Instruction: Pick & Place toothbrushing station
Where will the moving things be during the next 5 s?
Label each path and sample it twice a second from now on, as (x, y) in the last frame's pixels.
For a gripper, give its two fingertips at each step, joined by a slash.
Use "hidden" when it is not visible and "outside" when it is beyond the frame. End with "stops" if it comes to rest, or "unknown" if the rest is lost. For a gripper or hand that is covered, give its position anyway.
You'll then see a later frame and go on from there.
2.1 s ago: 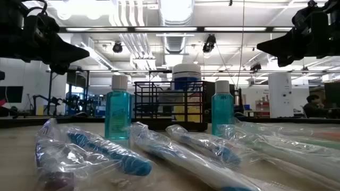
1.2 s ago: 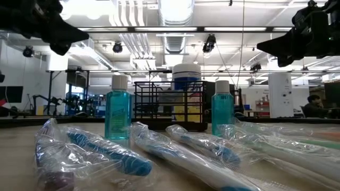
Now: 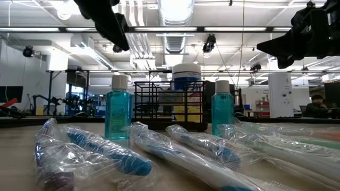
blue mouthwash bottle: (118, 108) (118, 108) (118, 108) (118, 108) (118, 108) (120, 103) (121, 73) (112, 31) (100, 24) (89, 17) (101, 15)
robot's left gripper: (123, 45)/(117, 35) (125, 59)/(115, 48) (122, 71)/(113, 62) (122, 82)/(112, 75) (123, 84)/(113, 78) (121, 82)/(116, 79) (125, 46)/(119, 42) (103, 14)/(96, 9) (73, 17)/(65, 10) (68, 28)/(60, 21) (88, 2)/outside

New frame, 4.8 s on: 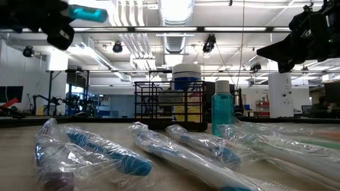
blue mouthwash bottle: (82, 13) (123, 18) (163, 22) (163, 43) (163, 64) (163, 80) (164, 89) (166, 94) (166, 100) (165, 103) (165, 103)
robot's left gripper: (76, 19)/(69, 13) (110, 1)/outside (150, 14)/(148, 10) (157, 45)/(156, 43) (156, 56)/(153, 54) (157, 66)/(155, 64) (158, 78)/(156, 77) (160, 80)/(157, 79) (160, 85)/(157, 85) (158, 89)/(156, 88) (162, 84)/(158, 83)

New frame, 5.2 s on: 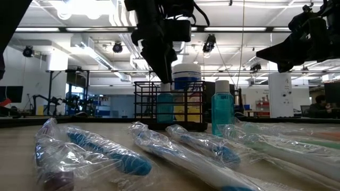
robot's left gripper: (163, 80)/(159, 78) (153, 44)/(149, 39) (108, 6)/(108, 5) (93, 34)/(92, 34) (88, 51)/(88, 51) (90, 58)/(90, 58) (90, 57)/(90, 57) (90, 58)/(90, 57) (89, 63)/(89, 62) stops
robot's right gripper: (256, 55)/(256, 55) (256, 55)/(256, 55) (256, 55)/(256, 55) (256, 54)/(256, 54) (255, 51)/(255, 51) (257, 48)/(257, 49) (248, 28)/(248, 28) (215, 22)/(214, 25) (211, 41)/(209, 48) (213, 57)/(212, 65) (217, 69)/(215, 76)

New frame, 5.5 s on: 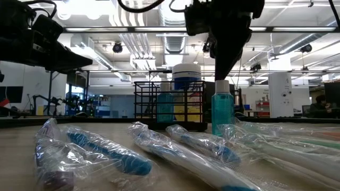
blue mouthwash bottle: (223, 109) (223, 109) (223, 109) (224, 109) (223, 109) (223, 108) (213, 109) (187, 125) (189, 127) stops
robot's left gripper: (88, 65)/(88, 64) (88, 65)/(88, 65) (88, 65)/(88, 65) (88, 66)/(88, 66) (88, 66)/(88, 66) (88, 67)/(87, 67) (88, 68)/(87, 68) (87, 68)/(87, 68) (88, 68)/(87, 68) (87, 71)/(86, 71) (86, 73)/(85, 73)
robot's right gripper: (218, 80)/(217, 85) (219, 85)/(218, 90) (219, 86)/(218, 90) (220, 86)/(219, 89) (222, 86)/(219, 90) (224, 94)/(221, 96) (218, 91)/(215, 94) (208, 85)/(205, 89) (173, 79)/(170, 85) (157, 120)/(154, 120) (152, 114)/(150, 115)

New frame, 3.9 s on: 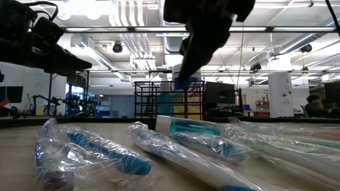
blue mouthwash bottle: (189, 127) (190, 127) (191, 128) (191, 128) (192, 128) (185, 106) (170, 51) (195, 46) (195, 76) (194, 100) (204, 118)
robot's right gripper: (182, 75)/(179, 81) (162, 120)/(158, 120) (153, 121)/(151, 121) (166, 118)/(162, 118) (166, 127)/(163, 126) (159, 104)/(158, 105) (140, 20)/(140, 25) (187, 15)/(186, 20) (187, 55)/(188, 58) (186, 74)/(187, 76) (194, 93)/(194, 93)

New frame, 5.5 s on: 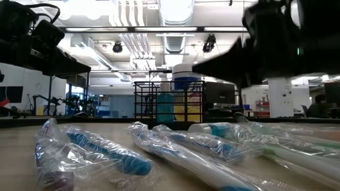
blue mouthwash bottle: (214, 131) (214, 131) (214, 131) (214, 131) (214, 131) (215, 131) (211, 117) (202, 83) (190, 42) (180, 46) (170, 59)
robot's right gripper: (192, 68)/(192, 68) (208, 41)/(204, 43) (202, 85)/(182, 85) (205, 109)/(184, 110) (209, 129)/(189, 128) (205, 142)/(189, 140) (199, 137)/(191, 137) (156, 27)/(151, 31) outside (171, 33)/(172, 36) (165, 43)/(168, 46)

